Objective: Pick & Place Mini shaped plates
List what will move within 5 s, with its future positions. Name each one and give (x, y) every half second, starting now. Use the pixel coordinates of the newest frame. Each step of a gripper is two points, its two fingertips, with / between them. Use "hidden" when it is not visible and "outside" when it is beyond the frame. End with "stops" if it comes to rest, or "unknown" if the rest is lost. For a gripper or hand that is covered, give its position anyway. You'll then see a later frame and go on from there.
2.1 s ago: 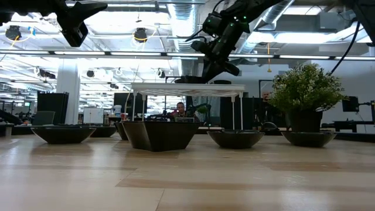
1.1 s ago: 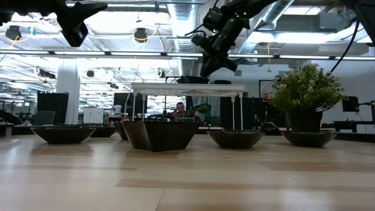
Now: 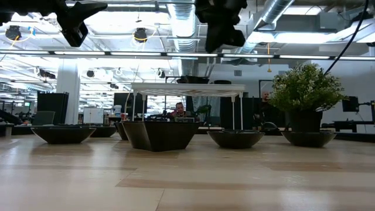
black hexagonal plate: (161, 135) (161, 135) (161, 135) (161, 135) (161, 135) (163, 130) (162, 128) (155, 135) (155, 135) (155, 135) (158, 113)
second black hexagonal plate: (161, 134) (161, 134) (161, 134) (161, 134) (161, 134) (163, 128) (162, 126) (155, 134) (155, 134) (155, 134) (158, 111)
robot's left gripper: (105, 33)/(94, 12) (105, 33)/(94, 12) (105, 33)/(94, 12) (103, 31)/(90, 10) (96, 24)/(78, 1) stops
robot's right gripper: (206, 51)/(207, 53) (208, 56)/(209, 58) (198, 63)/(199, 66) (186, 88)/(187, 93) (176, 93)/(179, 101) (167, 114)/(172, 121) (166, 115)/(171, 122) (167, 119)/(172, 125) (166, 124)/(171, 130) (168, 129)/(170, 131) (171, 126)/(171, 127)

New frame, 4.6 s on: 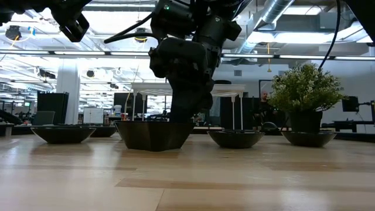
black hexagonal plate: (155, 135) (159, 107) (166, 76) (178, 39) (185, 28) (190, 24) (195, 13) (149, 87) (142, 117) stops
second black hexagonal plate: (155, 134) (159, 106) (166, 74) (178, 38) (186, 27) (190, 23) (195, 12) (149, 86) (142, 115) stops
robot's right gripper: (168, 129)/(170, 131) (172, 120)/(172, 120) (177, 54)/(177, 54) (189, 21)/(189, 22) (196, 31)/(196, 32) (195, 25)/(195, 25) (203, 23)/(203, 23) (166, 89)/(166, 89) (158, 111)/(158, 111) (156, 111)/(157, 112) (159, 113)/(160, 113)

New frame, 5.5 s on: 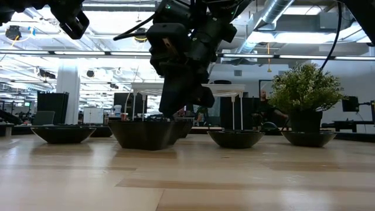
black hexagonal plate: (145, 135) (147, 135) (149, 135) (152, 135) (154, 135) (153, 135) (152, 135) stops
second black hexagonal plate: (145, 134) (147, 134) (149, 134) (152, 134) (154, 134) (153, 134) (152, 133) (151, 132) (151, 132) (150, 129) (150, 124)
robot's right gripper: (158, 111)/(162, 115) (168, 116)/(171, 121) (164, 121)/(171, 130) (168, 132)/(174, 138) (170, 132)/(172, 134) (167, 123)/(169, 125) (168, 123)/(170, 125) (169, 124)/(169, 124) (169, 124)/(169, 125) (172, 125)/(172, 125) (167, 111)/(167, 111)

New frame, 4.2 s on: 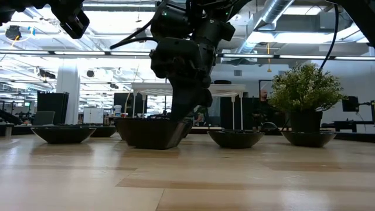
black hexagonal plate: (151, 134) (150, 133) (149, 132) (156, 130) (173, 127) (184, 134) stops
second black hexagonal plate: (151, 132) (150, 127) (150, 122) (156, 119) (170, 119) hidden hidden hidden hidden hidden hidden
robot's right gripper: (170, 125)/(170, 125) (172, 121)/(172, 121) (167, 111)/(167, 111) (167, 109)/(167, 109) (160, 82)/(160, 82) (165, 80)/(165, 80) (183, 84)/(183, 88) (181, 102)/(180, 110) (180, 107)/(178, 113) (196, 114)/(196, 118) (216, 117)/(216, 119)

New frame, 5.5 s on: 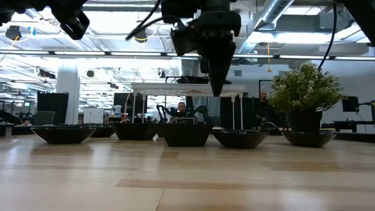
black hexagonal plate: (185, 135) (185, 135) (185, 135) (185, 135) (184, 135) (186, 134) (193, 135) (196, 127) (195, 113) (194, 96) (195, 75)
round black bowl: (240, 139) (240, 139) (240, 139) (241, 139) (241, 139) (246, 139) (251, 139) stops
robot's right gripper: (215, 96)/(214, 100) (206, 87)/(208, 93) (202, 115)/(206, 119) (199, 123)/(203, 127) (200, 125)/(205, 128) (198, 126)/(204, 130) (195, 135)/(202, 138) (198, 131)/(200, 132) (198, 124)/(198, 124) (197, 76)/(197, 76) (190, 38)/(190, 38)

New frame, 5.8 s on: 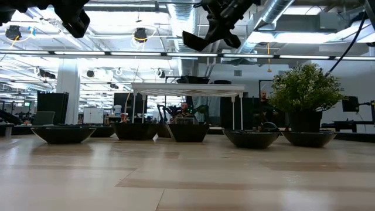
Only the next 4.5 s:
black hexagonal plate: (196, 42) (196, 54) (200, 63) (200, 69) (197, 73) (195, 77) (196, 78) stops
robot's left gripper: (99, 20)/outside (102, 22)/(87, 1) (109, 27)/(97, 7) (113, 30)/(104, 12) (113, 28)/(104, 9) stops
robot's right gripper: (203, 45)/(203, 45) (203, 54)/(203, 54) (206, 70)/(206, 70) (200, 64)/(200, 64) (196, 68)/(196, 68) (197, 73)/(197, 73) (194, 71)/(195, 73) (200, 59)/(201, 61) (211, 75)/(211, 77) (210, 81)/(210, 83)

